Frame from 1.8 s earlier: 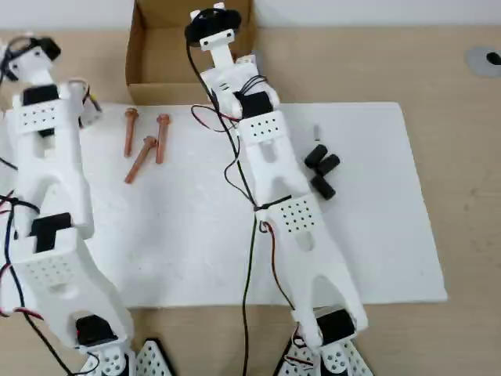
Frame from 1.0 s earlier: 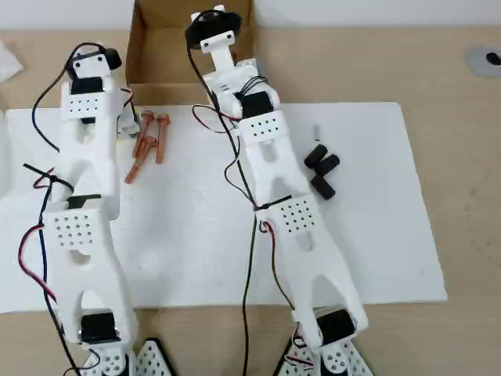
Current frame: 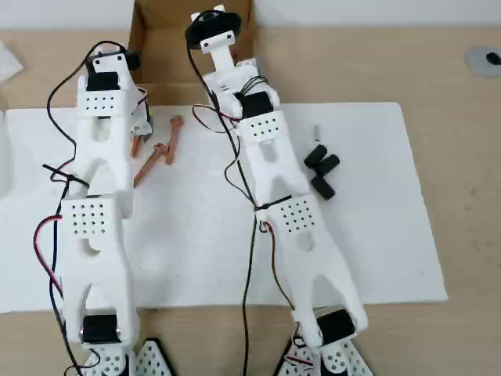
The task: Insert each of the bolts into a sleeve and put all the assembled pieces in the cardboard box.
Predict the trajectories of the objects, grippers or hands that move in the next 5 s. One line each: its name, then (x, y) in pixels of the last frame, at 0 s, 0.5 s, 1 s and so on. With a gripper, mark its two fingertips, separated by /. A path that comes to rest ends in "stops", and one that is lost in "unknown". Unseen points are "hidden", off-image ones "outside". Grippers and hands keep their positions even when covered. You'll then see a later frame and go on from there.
copper bolt: (138, 135) (124, 128) (117, 88) (118, 112) (119, 135) (120, 155) (122, 157) (122, 157) (122, 157) (122, 157) (120, 152)
copper bolt: (173, 139) (189, 143) (206, 153) (212, 162) (219, 171) (224, 178) stops
black sleeve: (315, 156) (315, 156) hidden hidden hidden (315, 156) (313, 154) (304, 148) (297, 150) (258, 136) (228, 126)
black sleeve: (327, 164) (327, 164) (327, 164) (327, 164) (327, 164) (327, 164) hidden (316, 155) (315, 157) stops
left gripper: (132, 136)/(146, 137) (119, 128)/(130, 128) (111, 86)/(122, 85) (113, 115)/(125, 114) (115, 144)/(128, 143) (116, 167)/(130, 167) (118, 169)/(132, 168) (118, 169)/(132, 168) (118, 169)/(132, 168) (118, 169)/(132, 168) (117, 163)/(130, 162)
right gripper: (229, 76)/(249, 70) (230, 74)/(250, 69) (268, 61)/(289, 57) (285, 89)/(306, 86) (301, 116)/(323, 115) (314, 140)/(336, 140) (310, 149)/(332, 148) (310, 146)/(332, 146) (305, 150)/(326, 149) (304, 156)/(322, 160) (301, 136)/(317, 141)

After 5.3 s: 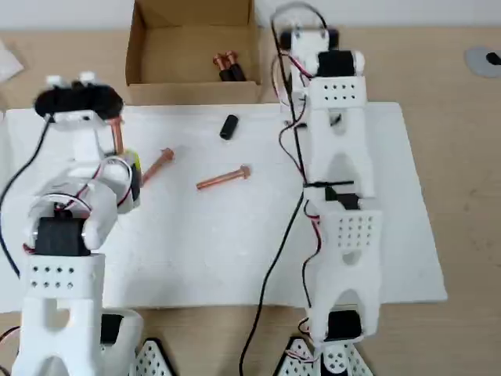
copper bolt: (117, 143) (78, 102) (59, 114) (109, 105) (157, 116) (173, 127) (183, 132) (190, 130) (191, 130) (188, 141) (190, 150)
black sleeve: (229, 127) (244, 132) stops
black sleeve: hidden (268, 55) hidden (221, 153) (208, 163) (204, 167) (205, 168) stops
left gripper: (114, 154)/(128, 152) (78, 115)/(95, 112) (63, 126)/(81, 121) (110, 116)/(126, 113) (154, 126)/(173, 125) (169, 134)/(187, 136) (178, 140)/(194, 141) (185, 136)/(201, 138) (188, 137)/(203, 138) (184, 147)/(200, 148) (185, 154)/(203, 156)
right gripper: (297, 108)/(313, 110) (258, 60)/(274, 52) (236, 76)/(254, 67) (217, 143)/(235, 133) (198, 167)/(218, 156) (194, 172)/(214, 160) (195, 173)/(215, 162) (198, 176)/(218, 166) stops

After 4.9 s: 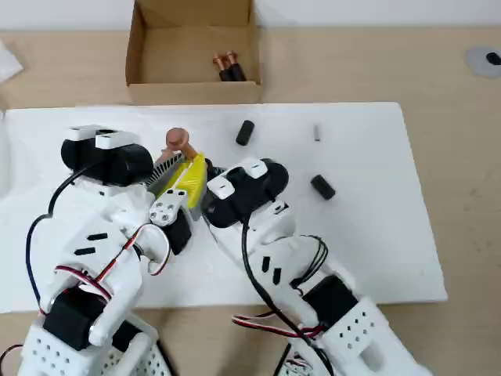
copper bolt: (188, 152) (200, 143) (206, 168) (221, 116) hidden hidden hidden hidden hidden hidden hidden
left gripper: (182, 153)/(200, 154) (196, 159)/(212, 161) (165, 146)/(196, 146) (127, 123)/(134, 125) (120, 130)/(129, 129) (125, 135)/(135, 134) (132, 138)/(141, 139) (132, 140)/(141, 140) (132, 142)/(142, 142) (155, 150)/(165, 151) (168, 156)/(178, 157)
right gripper: (198, 177)/(218, 168) (198, 176)/(218, 167) (198, 176)/(218, 167) (212, 125)/(231, 117) (217, 57)/(233, 51) (215, 55)/(231, 51) (223, 69)/(239, 64) (229, 63)/(247, 58) (235, 58)/(255, 52) (318, 46)/(339, 45) (303, 106)/(324, 100)

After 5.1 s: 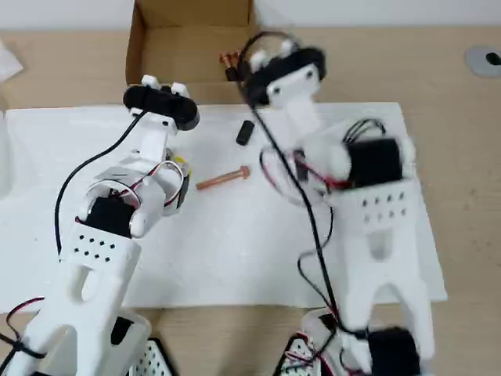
black sleeve: hidden hidden (323, 187) hidden hidden hidden hidden hidden (329, 60) stops
left gripper: (170, 157)/(179, 158) (166, 163)/(176, 165) (163, 169)/(172, 172) (163, 169)/(172, 172) (163, 169)/(172, 172) (163, 169)/(172, 172) (163, 169)/(172, 172) (162, 168)/(172, 171) (155, 163)/(172, 170) (153, 157)/(170, 166) (152, 152)/(169, 160)
right gripper: (294, 122)/(315, 114) (305, 148)/(325, 139) (315, 174)/(335, 164) (308, 177)/(329, 167) (313, 186)/(331, 174) (315, 186)/(329, 176) (315, 186)/(329, 176) (315, 169)/(330, 160) (319, 84)/(337, 78) (322, 66)/(340, 61) (323, 66)/(341, 61)

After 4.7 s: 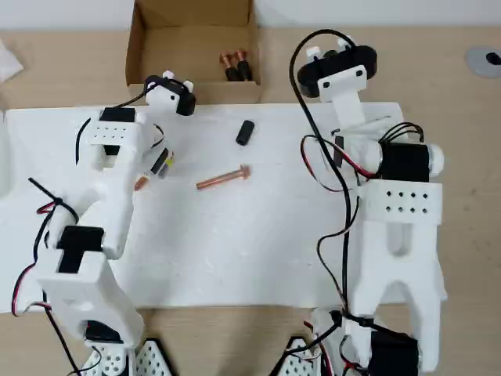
copper bolt: (153, 169) (154, 167) (155, 164) (158, 146) (179, 90) (211, 98) (236, 90) (263, 107) (267, 117) (271, 128) (273, 135)
black sleeve: (331, 59) (332, 59) (332, 62) (329, 62) hidden (263, 147) (293, 147) (279, 163) stops
left gripper: (152, 155)/(170, 164) (154, 151)/(169, 159) (158, 150)/(168, 156) (159, 131)/(170, 136) (172, 83)/(189, 85) (197, 85)/(216, 85) (221, 78)/(241, 80) (250, 92)/(271, 96) (256, 104)/(275, 109) (261, 117)/(279, 121) (265, 124)/(282, 130)
right gripper: (323, 66)/(341, 61) (323, 66)/(341, 62) (323, 69)/(341, 64) (317, 79)/(335, 73) (301, 127)/(322, 120) (253, 150)/(274, 141) (281, 146)/(305, 140) (268, 163)/(289, 156) (266, 161)/(287, 154) (264, 159)/(285, 152) (263, 158)/(283, 150)

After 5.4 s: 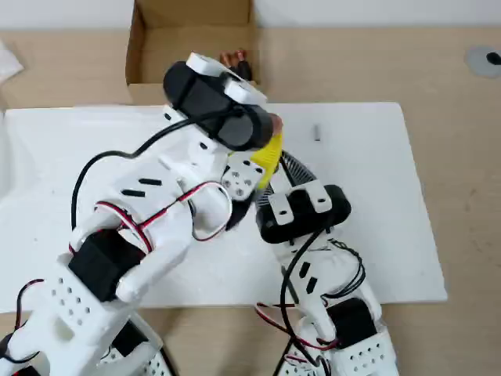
copper bolt: (272, 136) (266, 128) (265, 127) (263, 127) (262, 130) (263, 137) (264, 138) (266, 141) (267, 154) (268, 151) hidden
left gripper: (265, 125)/(281, 131) (257, 117)/(272, 121) (255, 114)/(271, 118) (254, 115)/(270, 119) (252, 118)/(268, 122) (253, 127)/(270, 131) (254, 128)/(272, 132) (254, 132)/(278, 136) (256, 134)/(286, 143) (218, 107)/(226, 110) (191, 139)/(200, 143)
right gripper: (262, 158)/(283, 150) (261, 157)/(280, 149) (261, 157)/(280, 149) (260, 157)/(280, 149) (260, 157)/(280, 149) (261, 157)/(280, 149) (261, 157)/(280, 149) (261, 157)/(281, 149) (260, 157)/(280, 150) (257, 149)/(279, 140) (247, 63)/(265, 56)

